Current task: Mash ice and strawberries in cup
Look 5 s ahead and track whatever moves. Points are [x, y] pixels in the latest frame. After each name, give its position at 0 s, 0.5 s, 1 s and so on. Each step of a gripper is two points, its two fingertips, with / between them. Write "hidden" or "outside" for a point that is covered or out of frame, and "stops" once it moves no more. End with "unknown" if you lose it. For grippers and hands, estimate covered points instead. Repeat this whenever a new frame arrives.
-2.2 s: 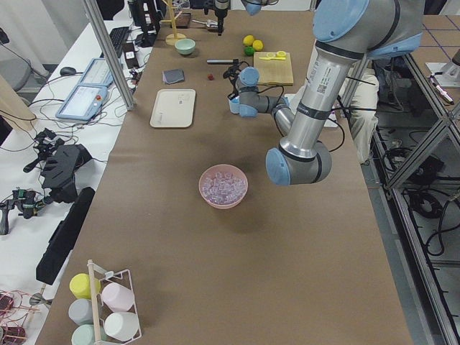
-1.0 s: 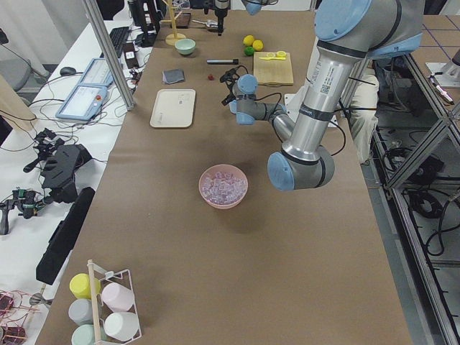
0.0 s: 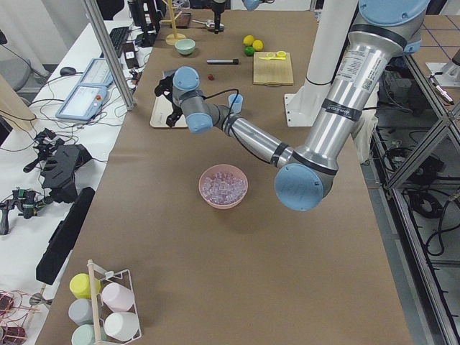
robot's left gripper: [174, 123]/[187, 109] [149, 146]/[162, 130] [136, 160]/[150, 142] [135, 174]/[149, 154] [143, 191]/[157, 169] [147, 193]/[160, 171] [148, 190]/[163, 169] [149, 191]/[164, 170] stops
robot's right gripper: [216, 35]/[216, 26] [215, 35]/[215, 26] [216, 38]/[216, 29] [215, 46]/[215, 37] [216, 56]/[216, 47] [207, 67]/[208, 59] [206, 71]/[209, 63] [209, 76]/[211, 67] [211, 78]/[211, 70] stops

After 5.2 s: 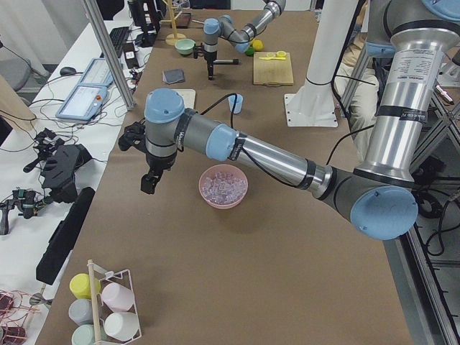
red strawberry: [211, 77] [211, 77] [210, 76] [209, 75] [210, 76] [213, 79] [217, 82] [226, 89] hidden hidden hidden
robot's right gripper: [210, 81]/[209, 72] [210, 81]/[209, 74] [210, 81]/[210, 76] [210, 80]/[209, 77] [208, 77]/[207, 74] [209, 79]/[208, 76] [216, 84]/[215, 81] [226, 92]/[224, 89] [232, 95]/[230, 93] [235, 97]/[231, 93] [234, 91]/[227, 85]

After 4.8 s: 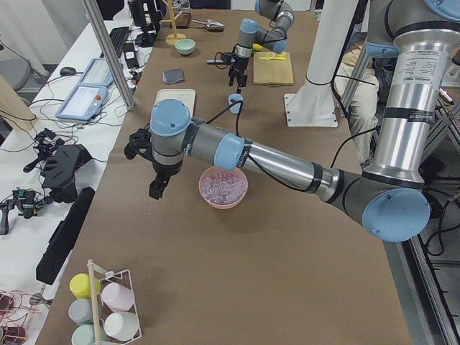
robot's left gripper: [159, 196]/[172, 173] [158, 195]/[172, 172] [158, 194]/[171, 170] [156, 192]/[170, 169] [153, 185]/[167, 162] [151, 186]/[165, 163] [149, 185]/[164, 162] [150, 184]/[165, 162] [150, 183]/[165, 160] [150, 182]/[165, 160] [148, 179]/[164, 157]
robot's right gripper: [237, 95]/[230, 89] [223, 80]/[218, 73] [210, 60]/[208, 54] [206, 52]/[206, 45] [209, 55]/[210, 47] [213, 61]/[213, 53] [214, 63]/[214, 55] [215, 65]/[215, 57] [215, 66]/[215, 60] [215, 65]/[215, 63] [210, 62]/[210, 59]

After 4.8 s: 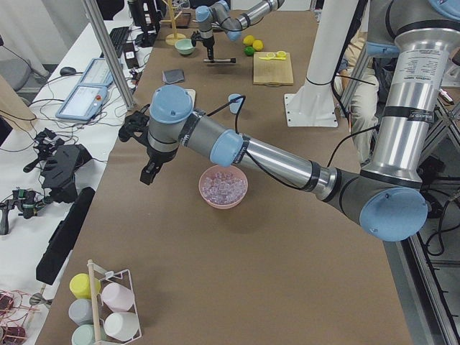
steel muddler with black tip: [220, 60] [210, 52] [200, 44] [194, 39] [199, 46] [205, 53] [211, 59] [217, 64] [223, 69] [228, 74] [231, 79]
robot's left gripper: [149, 181]/[165, 158] [147, 177]/[162, 155] [146, 184]/[161, 162] [148, 194]/[160, 169] [151, 203]/[160, 177] [154, 208]/[161, 182] [156, 213]/[162, 186] [160, 216]/[165, 188] [161, 217]/[167, 190] [162, 218]/[167, 190] [165, 220]/[169, 193]
robot's right gripper: [213, 64]/[213, 62] [204, 55]/[204, 53] [193, 42]/[192, 40] [182, 37]/[182, 35] [185, 44]/[184, 42] [195, 47]/[194, 45] [206, 52]/[205, 51] [216, 60]/[215, 58] [221, 64]/[220, 62] [225, 67]/[224, 65] [227, 73]/[226, 70]

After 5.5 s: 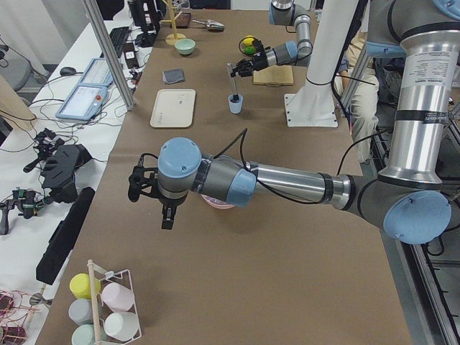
steel muddler with black tip: [234, 83] [234, 85] [234, 83] [234, 76] [234, 79] [235, 83] [235, 82] [235, 81] [234, 79] [218, 69] [202, 60]
robot's left gripper: [166, 222]/[171, 194] [166, 222]/[171, 195] [165, 220]/[170, 192] [165, 221]/[170, 193] [166, 223]/[170, 194] [166, 223]/[170, 195] [166, 223]/[170, 195] [166, 223]/[170, 194] [165, 222]/[169, 193] [161, 218]/[166, 190] [155, 207]/[162, 179]
robot's right gripper: [229, 77]/[228, 74] [229, 79]/[228, 76] [230, 76]/[229, 74] [230, 70]/[229, 67] [230, 73]/[229, 71] [231, 77]/[230, 74] [231, 80]/[230, 77] [231, 81]/[230, 78] [230, 73]/[228, 71] [214, 63]/[212, 61] [194, 55]/[193, 53]

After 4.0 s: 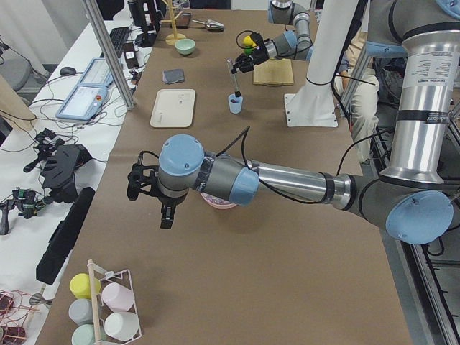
steel muddler with black tip: [234, 79] [218, 70] [202, 60] [203, 57] [208, 56] [213, 54] [218, 57] [219, 60] stops
robot's left gripper: [165, 222]/[169, 193] [162, 218]/[166, 190] [155, 208]/[162, 180] [151, 193]/[160, 167] [147, 180]/[157, 155] [145, 174]/[156, 150] [143, 168]/[155, 144] stops
robot's right gripper: [230, 73]/[228, 71] [215, 63]/[213, 61] [194, 55]/[193, 53] [188, 49]/[188, 48] [195, 50]/[195, 48] [205, 54]/[205, 53] [211, 61]/[211, 59] [212, 62]/[212, 60] [212, 62]/[212, 60] [210, 58]/[210, 54] [204, 49]/[205, 44]

